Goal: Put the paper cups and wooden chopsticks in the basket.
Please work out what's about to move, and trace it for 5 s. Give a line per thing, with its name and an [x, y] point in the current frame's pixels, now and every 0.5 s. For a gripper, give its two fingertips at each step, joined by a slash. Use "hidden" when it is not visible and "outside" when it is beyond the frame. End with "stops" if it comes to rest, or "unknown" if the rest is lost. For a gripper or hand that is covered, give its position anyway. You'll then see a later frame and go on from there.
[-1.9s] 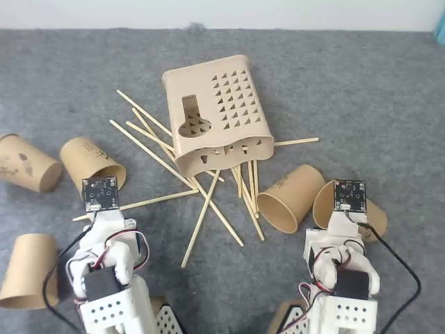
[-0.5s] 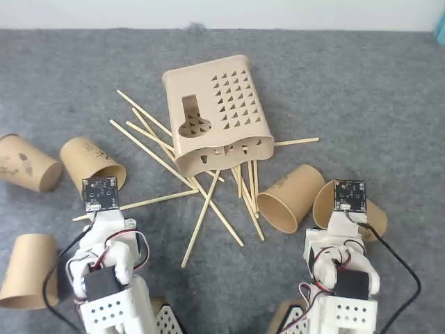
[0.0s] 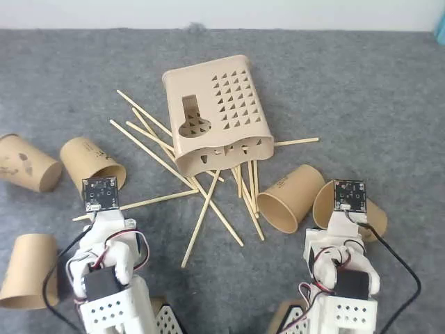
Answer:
beige plastic basket: [217, 115] [217, 115] [217, 115] [217, 115] [217, 115] [217, 115] [217, 113] [206, 95] [193, 73] [180, 50] [161, 62]
left gripper: [115, 224]/[121, 224] [115, 223]/[122, 223] [141, 217]/[149, 218] [143, 195]/[161, 196] [146, 173]/[174, 174] [153, 162]/[182, 164] [166, 152]/[182, 153] [157, 119]/[169, 120] [142, 82]/[152, 80] [127, 44]/[135, 41] [113, 50]/[121, 47]

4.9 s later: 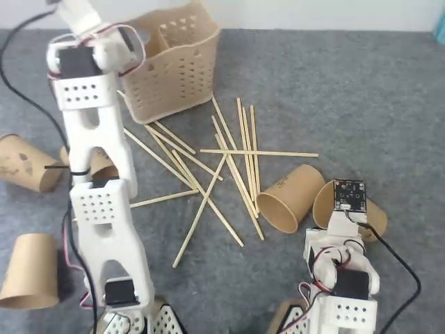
beige plastic basket: [163, 61] [151, 63] [206, 59] [201, 71] [197, 82] [196, 85] [196, 85] [199, 73] [199, 67] [194, 72] [192, 76]
wooden chopstick: [218, 109] [218, 109] [248, 109] [255, 109] [262, 109] stops
left gripper: [115, 50]/[123, 47] [104, 50]/[113, 47] [153, 47]/[161, 47] [148, 58]/[156, 58] [144, 68]/[152, 70] [142, 74]/[150, 74] [142, 75]/[150, 74] [146, 57]/[157, 53] [142, 41]/[164, 33] [142, 54]/[155, 50] [141, 66]/[149, 65]

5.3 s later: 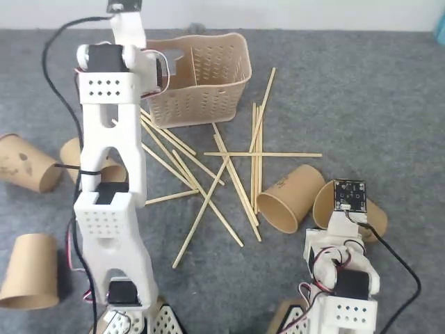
beige plastic basket: [195, 78] [190, 74] [189, 73] [189, 73] [189, 73] [189, 73] [189, 73] [189, 73] [186, 70] [188, 81] [224, 78]
brown paper cup: [349, 211] [349, 211] [349, 211] [349, 210] [350, 207] [358, 178] [359, 172] stops
wooden chopstick: [262, 109] [262, 109] [262, 109] [262, 109] [262, 109] [262, 109] [262, 109] [262, 109] [262, 109] [262, 109] [274, 110]
left gripper: [142, 71]/[150, 70] [137, 63]/[167, 58] [109, 55]/[148, 44] [86, 97]/[123, 82] [73, 170]/[104, 156] [83, 191]/[118, 180] [83, 191]/[110, 180] [83, 190]/[108, 179] stops
right gripper: [335, 233]/[328, 233] [335, 233]/[328, 233] [335, 233]/[328, 233] [335, 230]/[326, 230] [336, 226]/[321, 224] [342, 191]/[321, 189] [307, 111]/[285, 113] [250, 61]/[229, 58] [238, 64]/[225, 62] [243, 71]/[235, 70] [277, 72]/[270, 70]

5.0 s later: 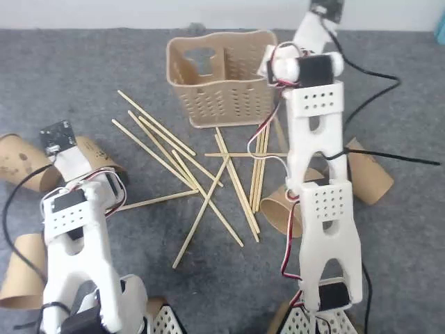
beige plastic basket: [224, 78] [234, 78] [205, 87] [211, 90] [216, 99] [212, 98] [198, 95] [200, 82] [207, 82] [210, 89] [210, 90]
wooden chopstick: [274, 110] [286, 109] hidden hidden hidden hidden [286, 109] [286, 109] [286, 109] hidden hidden
wooden chopstick: [238, 180] [238, 180] [240, 186] [241, 188] [234, 191] stops
wooden chopstick: [236, 188] [236, 188] [236, 188] [236, 188] [229, 193] stops
wooden chopstick: [156, 122] [156, 122] [154, 124] [152, 125] [151, 125] [150, 126] [147, 128] [143, 129] stops
wooden chopstick: [180, 152] [180, 152] [180, 152] [179, 152] [178, 153] [176, 154] [171, 157] stops
right gripper: [277, 72]/[270, 70] [285, 72]/[277, 69] [258, 79]/[250, 76] [264, 78]/[257, 76] [269, 89]/[262, 88] [267, 88]/[259, 86] [254, 83]/[247, 81] [255, 76]/[248, 73] [262, 81]/[254, 78] [265, 89]/[257, 86] [268, 91]/[255, 88]

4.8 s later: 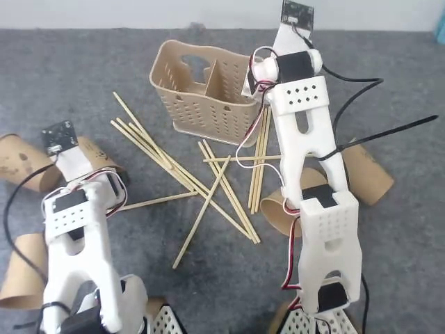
brown paper cup: [359, 172] [359, 172] [359, 172] [359, 172] [363, 175] [386, 188] [412, 205] [431, 217] [431, 216] [426, 213] [411, 177]
right gripper: [264, 92]/[256, 90] [274, 89]/[254, 86] [330, 111]/[306, 110] [360, 164]/[339, 160] [361, 156]/[343, 149] [388, 163]/[375, 157] [421, 184]/[415, 179] [444, 209]/[444, 205] outside outside [438, 175]/[433, 171]

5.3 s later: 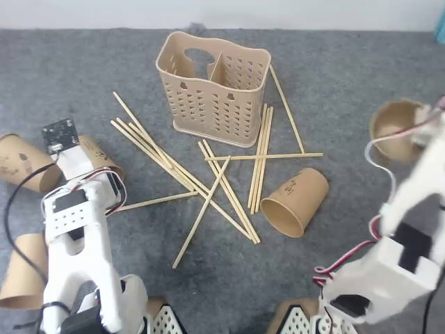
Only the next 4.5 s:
brown paper cup: [400, 132] [309, 74] [253, 60] [240, 67] [238, 71] [237, 75] stops
brown paper cup: [294, 202] [294, 202] [294, 202] [294, 202] [294, 202] [294, 202] [294, 202] [287, 203] [278, 203] [275, 202]
brown paper cup: [92, 167] [92, 167] [92, 167] [92, 167] [92, 167] [92, 167] [91, 166] [84, 156] [69, 136] [61, 127]
left gripper: [85, 186]/[103, 179] [85, 186]/[103, 179] [85, 186]/[103, 179] [85, 186]/[103, 179] [85, 186]/[103, 179] [85, 186]/[103, 179] [83, 184]/[92, 180] [70, 168]/[76, 164] [44, 138]/[50, 134] [27, 118]/[50, 100]
right gripper: [427, 135]/[419, 131] [339, 81]/[331, 79] [284, 67]/[276, 66] [270, 69]/[261, 68] [297, 82]/[284, 80] [334, 97]/[314, 95] [338, 174]/[320, 171] [321, 209]/[306, 209] [310, 213]/[298, 216] [306, 214]/[296, 217]

